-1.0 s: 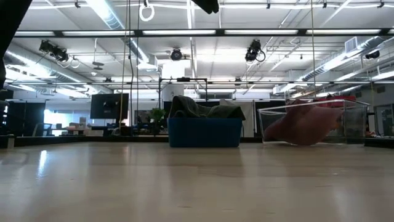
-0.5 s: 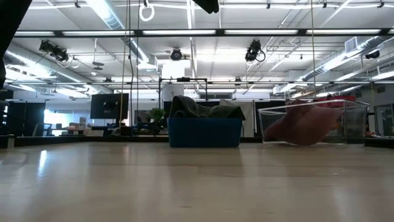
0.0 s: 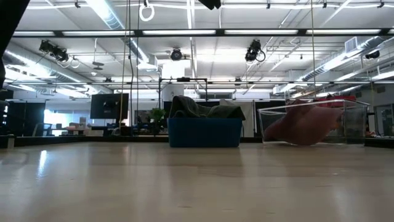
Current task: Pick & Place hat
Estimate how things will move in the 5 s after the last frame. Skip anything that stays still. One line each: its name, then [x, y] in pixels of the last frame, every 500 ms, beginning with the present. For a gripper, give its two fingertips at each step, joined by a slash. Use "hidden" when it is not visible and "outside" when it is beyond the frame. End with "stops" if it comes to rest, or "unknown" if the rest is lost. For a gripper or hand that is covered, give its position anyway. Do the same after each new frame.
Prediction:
dark red cloth hat: hidden hidden [296, 49] [315, 81] [311, 97] [308, 104] stops
robot's left gripper: [213, 9]/[219, 8] outside outside outside outside outside outside outside outside [121, 6]/outside [114, 30]/[110, 22]
robot's right gripper: outside [315, 21]/[314, 21] [310, 37]/[310, 37] [333, 76]/[333, 76] [325, 91]/[325, 91] [326, 96]/[322, 93] [318, 58]/[313, 53] outside [314, 9]/[310, 16] [325, 19]/[319, 28] [324, 36]/[319, 44]

